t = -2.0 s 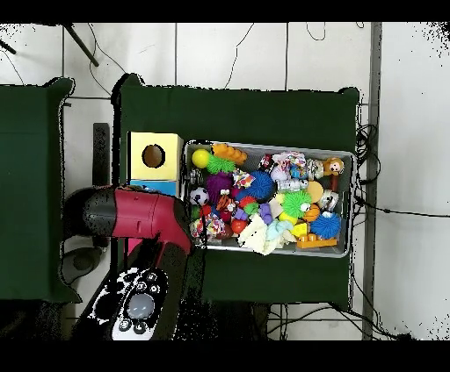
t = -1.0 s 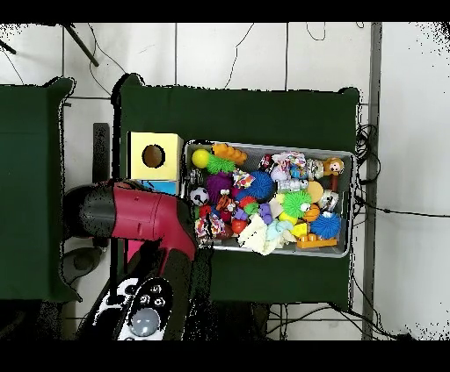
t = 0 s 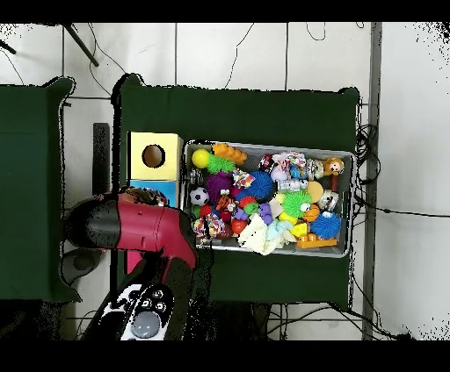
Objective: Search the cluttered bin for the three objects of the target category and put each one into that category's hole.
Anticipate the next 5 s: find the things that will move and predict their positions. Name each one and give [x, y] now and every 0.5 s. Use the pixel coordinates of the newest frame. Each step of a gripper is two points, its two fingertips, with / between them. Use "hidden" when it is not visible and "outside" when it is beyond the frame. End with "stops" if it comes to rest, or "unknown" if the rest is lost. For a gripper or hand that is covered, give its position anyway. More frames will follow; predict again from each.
gripper: [159, 193]/[159, 193] [153, 198]/[153, 198] [147, 200]/[147, 200] [150, 197]/[150, 197] [155, 195]/[155, 195] [174, 187]/[174, 187] [173, 187]/[173, 187] [168, 192]/[168, 192] [159, 191]/[159, 191] [156, 187]/[156, 187] [152, 184]/[152, 184]

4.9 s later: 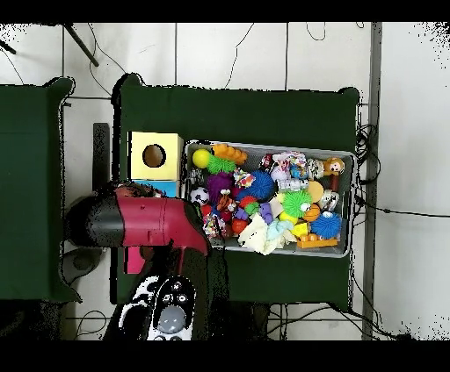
gripper: [153, 185]/[153, 185] [150, 176]/[150, 176] [156, 168]/[156, 168] [161, 164]/[161, 164] [165, 163]/[165, 163] stops

